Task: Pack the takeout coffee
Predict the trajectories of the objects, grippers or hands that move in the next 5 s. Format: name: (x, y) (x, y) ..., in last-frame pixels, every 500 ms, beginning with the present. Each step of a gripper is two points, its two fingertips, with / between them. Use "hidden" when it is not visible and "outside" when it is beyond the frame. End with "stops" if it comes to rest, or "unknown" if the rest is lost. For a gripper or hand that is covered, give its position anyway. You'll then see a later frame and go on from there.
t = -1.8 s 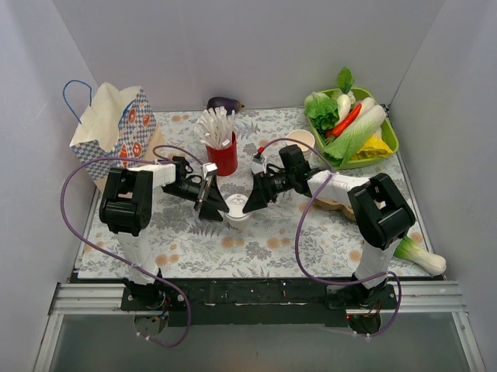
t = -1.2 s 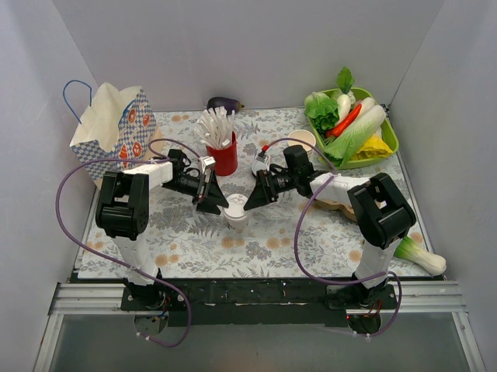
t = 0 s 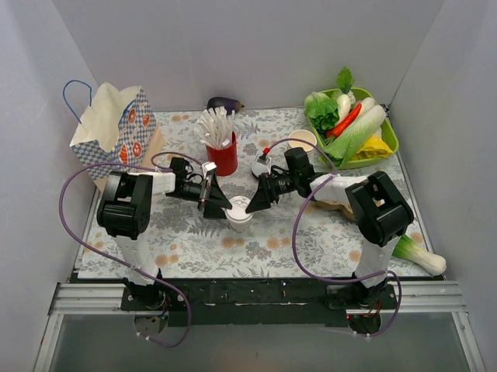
robot's left gripper: (227, 216)/(232, 206) (224, 210)/(232, 203) (226, 217)/(233, 210) (228, 225)/(233, 213) (225, 213)/(233, 209) (228, 192)/(240, 202) (237, 186)/(252, 204) (235, 193)/(251, 211) stops
robot's right gripper: (246, 211)/(249, 206) (245, 209)/(249, 208) (243, 206)/(249, 208) (244, 207)/(250, 210) (249, 208)/(256, 206) (252, 203)/(258, 194) (288, 189)/(302, 169) (299, 187)/(315, 172) stops

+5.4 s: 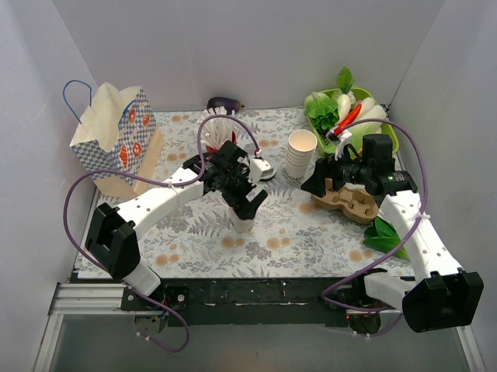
white lidded coffee cup: (242, 213) (243, 213) (243, 213) (221, 201) (190, 171) (182, 150) stops
robot's left gripper: (239, 197)/(254, 218) (238, 197)/(253, 218) (237, 197)/(250, 216) (223, 190)/(236, 207) (173, 157)/(192, 165) (173, 138)/(191, 145) (171, 134)/(194, 140) (158, 106)/(186, 109) (162, 112)/(189, 116) (165, 116)/(192, 120) (166, 116)/(193, 120)
robot's right gripper: (301, 185)/(317, 173) (301, 186)/(317, 175) (301, 186)/(317, 175) (300, 186)/(315, 176) (299, 180)/(314, 170) (307, 183)/(324, 171) (314, 184)/(332, 173) (344, 186)/(364, 180) (347, 186)/(355, 175) (344, 196)/(346, 185) (345, 196)/(347, 184)

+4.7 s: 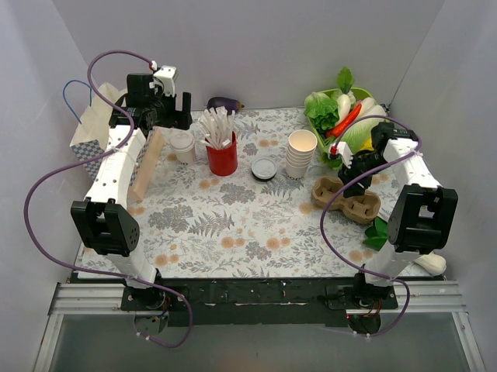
brown cardboard cup carrier: (346, 199) (346, 199) (346, 199) (346, 199) (346, 199) (346, 199) (346, 199) (348, 195) (349, 187) (345, 203) (337, 234)
robot's left gripper: (166, 116)/(192, 120) (167, 116)/(193, 120) (167, 116)/(193, 121) (168, 116)/(194, 121) (168, 116)/(194, 121) (168, 116)/(194, 121) (169, 120)/(195, 124) (170, 120)/(195, 124) (171, 120)/(196, 125) (171, 124)/(196, 128) (176, 125)/(201, 131)
robot's right gripper: (344, 196)/(347, 186) (343, 197)/(346, 185) (342, 197)/(346, 184) (342, 198)/(346, 185) (342, 198)/(346, 186) (342, 198)/(346, 184) (341, 199)/(346, 183) (343, 196)/(346, 189) (345, 185)/(347, 178) (341, 189)/(343, 181) (322, 249)/(321, 240)

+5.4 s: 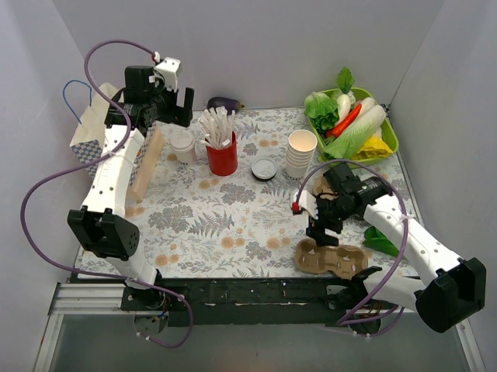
blue checkered paper bag: (119, 143) (119, 143) (119, 143) (119, 143) (122, 143) (114, 125) (128, 122) (172, 127) (213, 191) (213, 211) (231, 209)
robot's left gripper: (163, 108)/(192, 115) (40, 64)/(84, 65) (47, 114)/(83, 114) (74, 124)/(97, 123) (94, 137)/(97, 137) (83, 128)/(85, 128) (91, 125)/(93, 125) (129, 122)/(130, 122) (169, 172)/(170, 173) (187, 194)/(188, 195) (204, 179)/(210, 190)
robot's right gripper: (317, 245)/(317, 221) (296, 223)/(303, 200) (286, 214)/(294, 194) (285, 212)/(294, 192) (288, 211)/(296, 190) (289, 214)/(297, 194) (289, 214)/(297, 194) (294, 218)/(302, 197) (302, 194)/(314, 179) (308, 205)/(319, 187) (317, 226)/(322, 204)

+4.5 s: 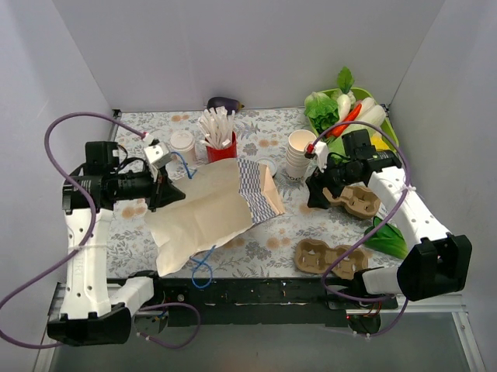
blue checkered paper bag: (211, 212) (229, 209) (238, 208) stops
brown cardboard cup carrier: (331, 258) (331, 258) (331, 258) (331, 258) (330, 259) (329, 261) (329, 262) (329, 261) (329, 260) (327, 228) (326, 185)
robot's left gripper: (185, 194)/(186, 195) (203, 182)/(208, 192) (208, 150)/(219, 161) (201, 141)/(215, 153) (199, 141)/(214, 153) (199, 141)/(213, 153) (198, 143)/(213, 155) (197, 143)/(213, 155) (196, 144)/(212, 157) (196, 143)/(212, 156) (194, 111)/(211, 127)
robot's right gripper: (308, 204)/(318, 186) (315, 221)/(320, 200) (335, 261)/(334, 236) (336, 265)/(336, 243) (335, 266)/(332, 247) (334, 266)/(331, 250) (334, 270)/(331, 256) (332, 267)/(330, 254) (331, 264)/(330, 254) (331, 248)/(331, 237) (331, 194)/(334, 182)

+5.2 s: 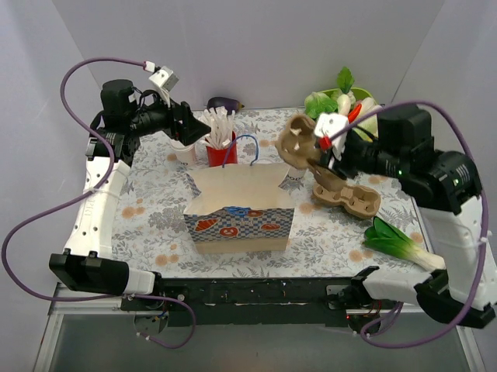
brown cardboard cup carrier: (311, 153) (248, 149) (226, 166) (236, 185) (253, 197) (257, 204) (261, 201) (256, 194) (256, 190) (253, 188) (250, 191)
robot's left gripper: (193, 114)/(211, 127) (186, 135)/(207, 145) (192, 154)/(211, 166) (192, 168)/(209, 182) (185, 174)/(202, 191) (186, 165)/(204, 183) (189, 155)/(207, 175) (189, 153)/(207, 172) (191, 158)/(208, 176) stops
robot's right gripper: (314, 161)/(319, 148) (246, 145)/(246, 132) (233, 178)/(231, 166) (240, 189)/(238, 177) (263, 203)/(260, 191) (267, 212)/(265, 202) (266, 206)/(265, 196) (259, 202)/(259, 192) (257, 201)/(257, 191) (259, 194)/(259, 184) (254, 197)/(255, 187)

